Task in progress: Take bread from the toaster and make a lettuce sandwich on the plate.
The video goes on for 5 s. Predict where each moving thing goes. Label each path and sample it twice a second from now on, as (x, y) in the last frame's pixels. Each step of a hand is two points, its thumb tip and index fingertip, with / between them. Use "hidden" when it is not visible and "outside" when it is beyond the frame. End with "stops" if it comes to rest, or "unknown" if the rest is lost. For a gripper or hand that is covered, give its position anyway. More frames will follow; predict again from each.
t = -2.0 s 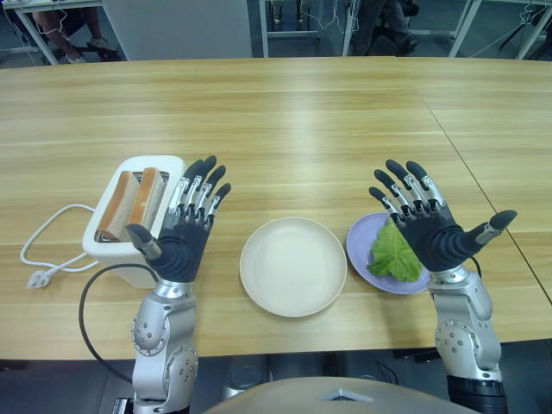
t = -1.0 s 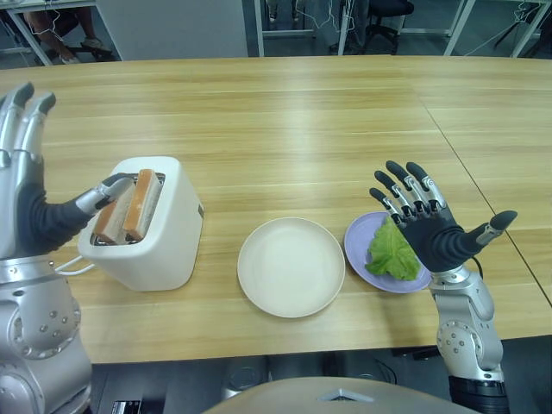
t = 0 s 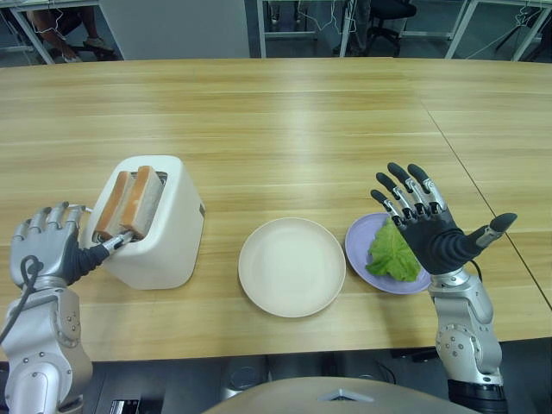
white bread slice: (116, 209) (122, 206) (119, 191) (101, 185) (107, 117) (267, 174) (295, 274) (292, 277) (290, 280) stops
green lettuce leaf: (395, 252) (395, 252) (397, 253) (393, 248) (398, 241) (387, 228) (379, 205) (339, 230) (298, 256) (284, 272) (290, 282)
beige round plate: (292, 267) (292, 267) (292, 267) (292, 267) (292, 267) (292, 267) (294, 268) (291, 271) (288, 275) stops
left robot hand: (131, 235)/(83, 209) (122, 230)/(103, 208) (110, 207)/(93, 191) (82, 176)/(61, 166) (60, 92)/(43, 62) (242, 153)/(236, 127) (281, 253)/(272, 241) (251, 228)/(221, 188) (220, 202)/(170, 136) (191, 196)/(144, 130) (163, 201)/(134, 155)
right robot hand: (514, 216)/(411, 166) (517, 218)/(413, 167) (419, 241)/(399, 194) (395, 267)/(390, 223) (401, 265)/(394, 241) (396, 241)/(388, 228) (389, 213)/(383, 195) (349, 236)/(341, 219) (309, 259)/(300, 244) (296, 278)/(284, 252) (301, 293)/(286, 250)

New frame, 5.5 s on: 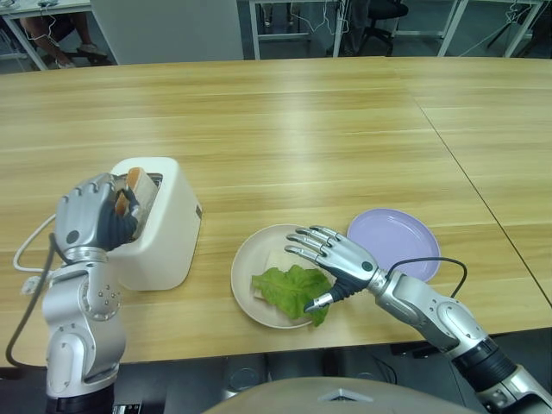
white bread slice: (137, 204) (138, 204) (138, 204) (139, 204) (135, 186) (164, 178) (253, 223) (289, 251) (290, 267) (278, 263) (281, 265)
left robot hand: (135, 207)/(125, 180) (133, 188)/(122, 179) (149, 189)/(105, 189) (158, 210)/(112, 183) (143, 190)/(109, 169) (149, 170)/(131, 158) (238, 209)/(226, 196) (276, 236)/(265, 224) (279, 255)/(267, 246) (276, 256)/(255, 244) (235, 208)/(193, 153)
right robot hand: (306, 309)/(287, 248) (309, 305)/(290, 243) (343, 283)/(321, 215) (458, 233)/(409, 149) (466, 232)/(417, 145) (440, 260)/(395, 173) (390, 322)/(351, 236) (357, 346)/(320, 270) (335, 346)/(298, 285) (309, 333)/(277, 283) (310, 331)/(281, 284)

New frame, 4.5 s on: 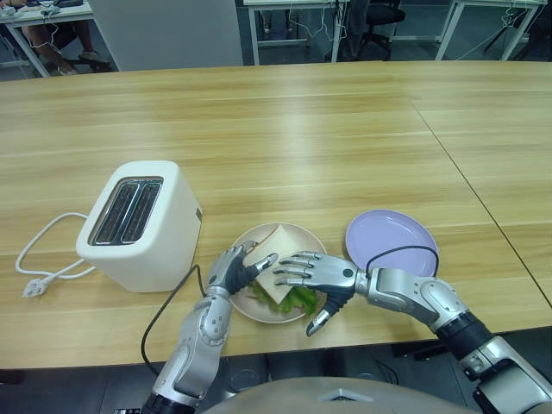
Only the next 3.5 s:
white bread slice: (283, 278) (283, 278) (288, 275) (290, 274) (292, 260) (293, 239) (294, 214) (295, 188)
white bread slice: (278, 263) (281, 265) (289, 260) (292, 260) (294, 247) (295, 228) (296, 205) (298, 182)
green lettuce leaf: (285, 289) (289, 290) (298, 285) (298, 284) (298, 271) (297, 250) (296, 224) (296, 198)
beige round plate: (277, 273) (280, 273) (285, 270) (288, 269) (289, 255) (291, 235) (292, 211) (294, 187)
left robot hand: (276, 256)/(255, 244) (235, 208)/(193, 153) (235, 227)/(238, 216) (265, 337)/(273, 323) (259, 318)/(267, 306) (259, 296)/(261, 283) (263, 273)/(256, 258) (267, 249)/(251, 233)
right robot hand: (309, 333)/(277, 283) (310, 331)/(281, 284) (328, 271)/(325, 261) (337, 348)/(329, 340) (323, 324)/(317, 315) (336, 286)/(330, 285) (366, 237)/(360, 250) (396, 189)/(391, 216)

